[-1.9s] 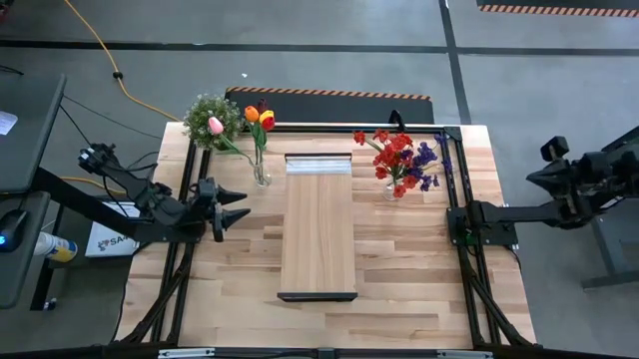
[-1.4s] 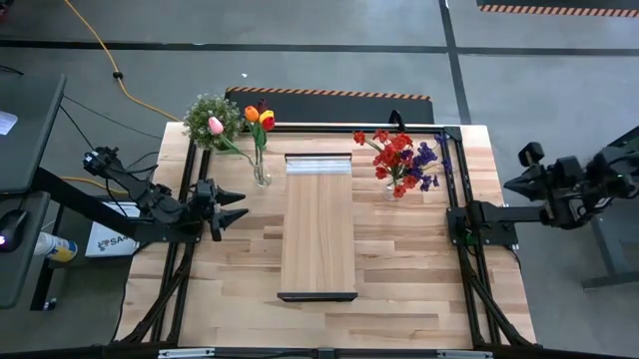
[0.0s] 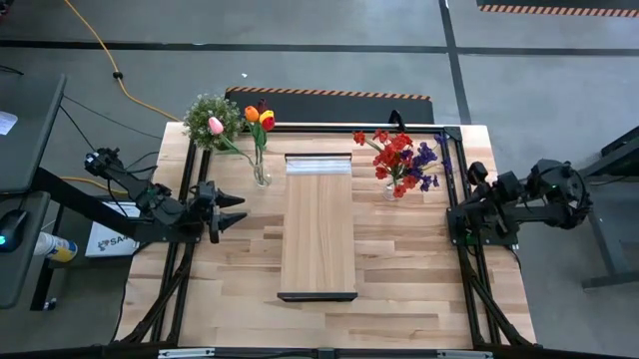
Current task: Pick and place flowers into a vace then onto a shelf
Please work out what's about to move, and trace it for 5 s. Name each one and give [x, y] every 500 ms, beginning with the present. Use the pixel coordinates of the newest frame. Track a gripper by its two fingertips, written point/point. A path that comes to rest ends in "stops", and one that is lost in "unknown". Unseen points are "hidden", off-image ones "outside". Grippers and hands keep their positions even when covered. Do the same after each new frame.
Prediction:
robot's left gripper: [245, 201]/[247, 216] [243, 198]/[244, 214] [243, 199]/[244, 214] [242, 198]/[244, 213] [242, 198]/[244, 213] [242, 198]/[244, 213] [248, 200]/[251, 214] [253, 192]/[256, 205] [256, 189]/[258, 202] [252, 181]/[254, 197] [236, 164]/[240, 180]
robot's right gripper: [458, 208]/[458, 208] [440, 217]/[440, 217] [429, 216]/[428, 216] [427, 231]/[427, 230] [425, 236]/[424, 236] [423, 240]/[422, 240] [419, 235]/[418, 235] [420, 233]/[419, 232] [417, 229]/[417, 228] [426, 214]/[426, 213] [453, 186]/[453, 185]

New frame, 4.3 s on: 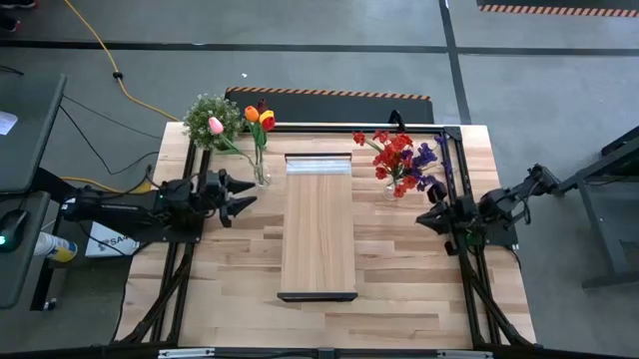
robot's left gripper: [255, 186]/[257, 200] [244, 173]/[247, 189] [227, 152]/[233, 168] [208, 134]/[214, 150] [206, 124]/[214, 140] [218, 125]/[227, 141] [244, 151]/[251, 167] [264, 173]/[270, 187] [272, 190]/[278, 204] [253, 197]/[265, 208] [241, 204]/[257, 212]
robot's right gripper: [419, 220]/[419, 219] [441, 203]/[440, 202] [462, 170]/[462, 169] [488, 134]/[488, 133] [507, 119]/[508, 118] [524, 104]/[524, 104] [528, 98]/[528, 98] stops

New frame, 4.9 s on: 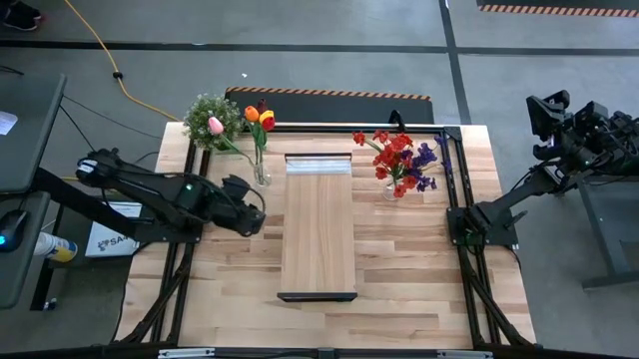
robot's left gripper: [244, 202]/[259, 211] [235, 197]/[251, 203] [236, 187]/[252, 192] [238, 185]/[253, 188] [238, 186]/[253, 189] [238, 188]/[253, 190] [235, 186]/[257, 193] [235, 183]/[256, 192] [237, 178]/[259, 188] [237, 172]/[260, 177] [248, 175]/[270, 181]

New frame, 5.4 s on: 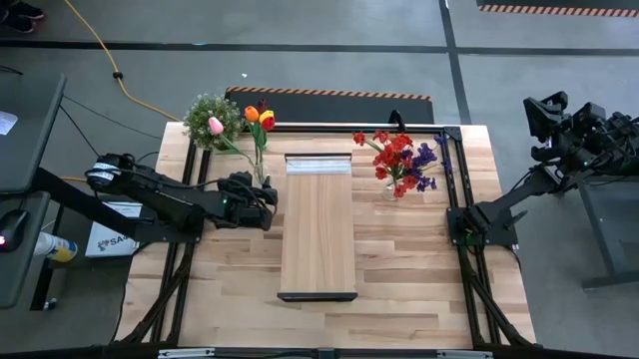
glass vase with tulips: [253, 143] [253, 143] [253, 143] [253, 143] [253, 143] [253, 143] [253, 142] [252, 140] [250, 137] [248, 132] [248, 125]
robot's left gripper: [248, 172]/[270, 177] [252, 173]/[274, 177] [248, 166]/[270, 168] [248, 164]/[270, 167] [247, 160]/[269, 162] [251, 162]/[270, 163] [255, 162]/[268, 162] [255, 162]/[268, 163] [254, 160]/[267, 161] [251, 157]/[264, 158] [252, 151]/[265, 153]

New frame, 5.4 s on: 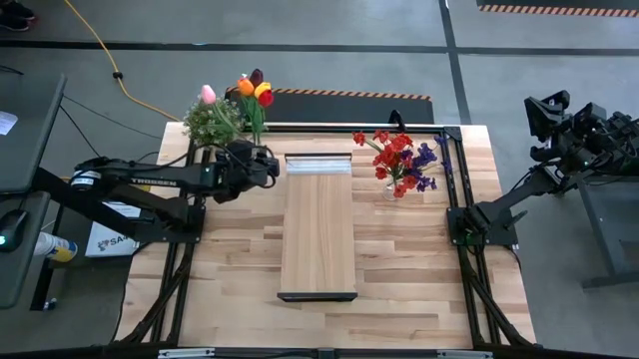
glass vase with tulips: [248, 120] [247, 111] [247, 102] [249, 100] [250, 100] [256, 107] [267, 114] [284, 122] [299, 130] [304, 139] [306, 144]
robot's left gripper: [254, 144]/[267, 146] [253, 135]/[267, 138] [258, 129]/[272, 132] [266, 129]/[279, 131] [275, 127]/[286, 130] [283, 133]/[294, 136] [295, 140]/[306, 145] [305, 147]/[317, 154] [314, 158]/[326, 165] [311, 165]/[323, 173] [313, 166]/[326, 174]

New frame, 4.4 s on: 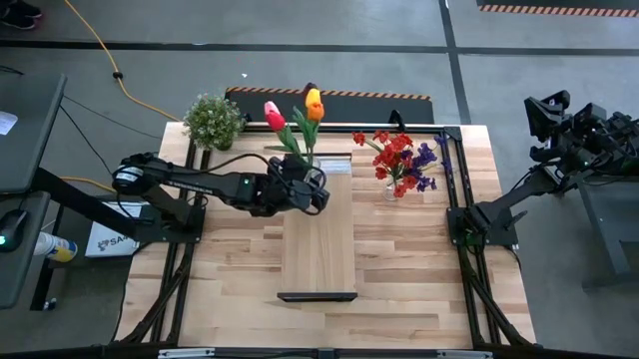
robot's left gripper: [311, 164]/[323, 172] [313, 166]/[325, 174] [314, 170]/[327, 179] [313, 171]/[328, 182] [313, 172]/[328, 184] [310, 171]/[330, 187] [308, 173]/[328, 191] [303, 171]/[324, 189] [299, 175]/[319, 195] [292, 188]/[310, 209] [282, 198]/[300, 220]

